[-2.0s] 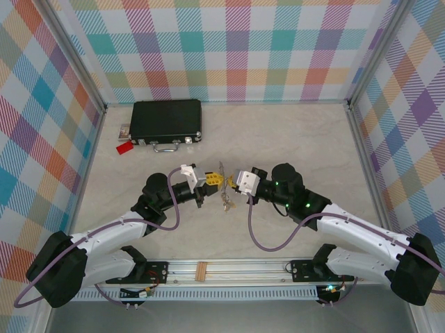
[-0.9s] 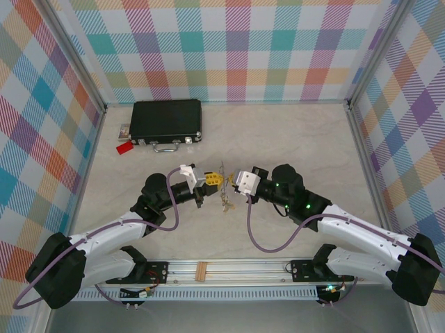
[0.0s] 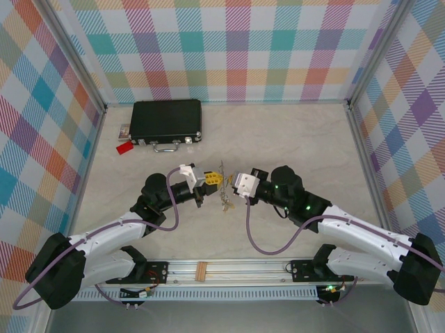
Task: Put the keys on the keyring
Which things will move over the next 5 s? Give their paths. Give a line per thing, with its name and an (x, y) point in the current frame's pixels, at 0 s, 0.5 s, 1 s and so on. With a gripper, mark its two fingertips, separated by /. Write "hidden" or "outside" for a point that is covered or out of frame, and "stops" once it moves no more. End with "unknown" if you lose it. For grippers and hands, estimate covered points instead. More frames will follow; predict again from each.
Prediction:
robot's right gripper: (230, 178)/(230, 178) (230, 180)/(230, 180) (230, 180)/(230, 179) (230, 178)/(230, 178) (230, 178)/(230, 178) (228, 180)/(229, 180) (228, 182)/(228, 182) (228, 183)/(228, 183) (230, 182)/(230, 182) (229, 183)/(229, 183) (227, 190)/(230, 181)

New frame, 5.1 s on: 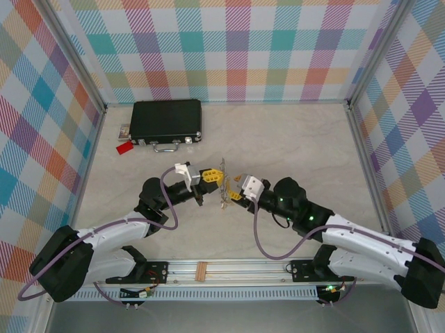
large metal keyring with small rings: (223, 182) (227, 180) (230, 176) (231, 175) (231, 175) (232, 176) (238, 177) (236, 179) (232, 181) (233, 183) (233, 186)
key with yellow tag: (227, 182) (229, 180) (234, 176) (235, 176) (235, 176) (234, 176) (242, 178) (241, 179) (238, 180) stops
robot's left gripper: (223, 174)/(223, 174) (225, 172)/(225, 172) (229, 165)/(229, 165) (230, 165)/(230, 165) (230, 165)/(230, 165) (230, 165)/(230, 165) (228, 162)/(229, 165) (229, 170)/(231, 174) (228, 176)/(230, 180) (229, 178)/(229, 180) (231, 180)/(231, 182)
robot's right gripper: (230, 190)/(235, 180) (248, 176)/(255, 168) (241, 169)/(245, 162) (237, 168)/(239, 163) (235, 167)/(236, 163) (234, 166)/(234, 166) (241, 168)/(241, 168) (239, 172)/(239, 172) (236, 177)/(236, 177) (235, 181)/(235, 180) (235, 181)/(235, 181)

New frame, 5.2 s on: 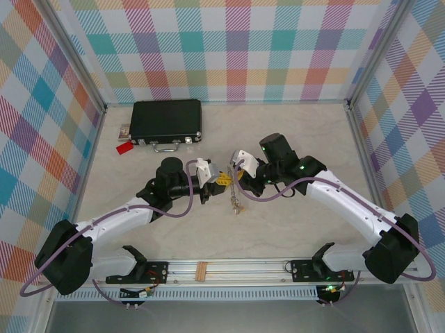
large metal keyring with small rings: (234, 187) (232, 186) (231, 183) (230, 177) (230, 171) (230, 168) (232, 166) (233, 164) (234, 164) (235, 162) (234, 161)
key with yellow tag: (237, 182) (236, 182) (236, 179) (236, 174) (236, 170) (237, 167) (237, 165) (237, 164) stops
robot's left gripper: (231, 181)/(231, 182) (231, 182)/(232, 185) (231, 182)/(231, 182) (231, 179)/(231, 179) (230, 165)/(230, 165) (230, 162)/(230, 162) (232, 156)/(232, 156) (234, 154)/(234, 154) stops
robot's right gripper: (235, 181)/(236, 181) (235, 180)/(235, 179) (234, 181)/(234, 180) (238, 178)/(242, 170) (239, 171)/(244, 163) (235, 167)/(238, 162) (234, 167)/(236, 164) (236, 166)/(236, 165) (233, 170)/(236, 164) (242, 169)/(248, 160) (248, 155)/(253, 149)

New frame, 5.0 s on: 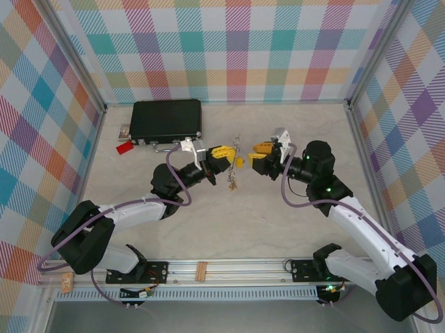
large metal keyring with small rings: (234, 161) (234, 161) (234, 161) (234, 161) (235, 161) (238, 164) (237, 171) (232, 180) (232, 183) (232, 178) (232, 173)
key with yellow tag: (239, 161) (239, 161) (239, 161) (239, 161) (239, 161) (241, 163) (240, 169) (236, 177) (236, 179) (238, 173) (238, 168)
robot's left gripper: (234, 150)/(234, 150) (234, 150)/(234, 150) (234, 150)/(234, 150) (235, 150)/(235, 150) (234, 148)/(235, 150) (225, 148)/(226, 151) (228, 164)/(230, 167) (230, 168)/(231, 171) (232, 171)/(232, 171) (232, 167)/(232, 167) (233, 157)/(233, 157)
robot's right gripper: (248, 155)/(253, 149) (243, 150)/(245, 145) (239, 153)/(241, 149) (238, 152)/(239, 149) (239, 153)/(239, 153) (243, 153)/(243, 153) (238, 166)/(238, 166) (236, 173)/(236, 173) (235, 173)/(235, 173) (238, 169)/(241, 163) (241, 158)/(245, 152)

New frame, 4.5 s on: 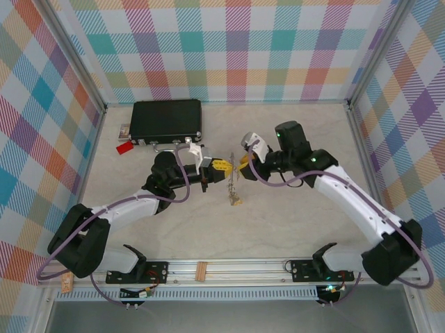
large metal keyring with small rings: (232, 178) (232, 173) (232, 167) (232, 165) (232, 164) (231, 164) (230, 164) (231, 165) (234, 164) stops
key with yellow tag: (238, 173) (238, 168) (238, 162) (238, 160) (237, 161) (236, 162) (235, 163) (235, 166) (237, 167) stops
robot's left gripper: (232, 167)/(232, 167) (233, 157)/(233, 157) (233, 155)/(233, 155) (233, 155)/(233, 155) (233, 155)/(233, 155) (231, 155)/(231, 155) (231, 155)/(231, 155) (233, 156)/(233, 156) stops
robot's right gripper: (238, 169)/(241, 163) (242, 158)/(245, 152) (239, 154)/(242, 150) (242, 152)/(242, 152) (240, 155)/(241, 152) (238, 156)/(238, 155) (238, 157)/(238, 157) (236, 160)/(237, 160) (240, 160)/(242, 156) (242, 158)/(245, 153) (238, 159)/(239, 155)

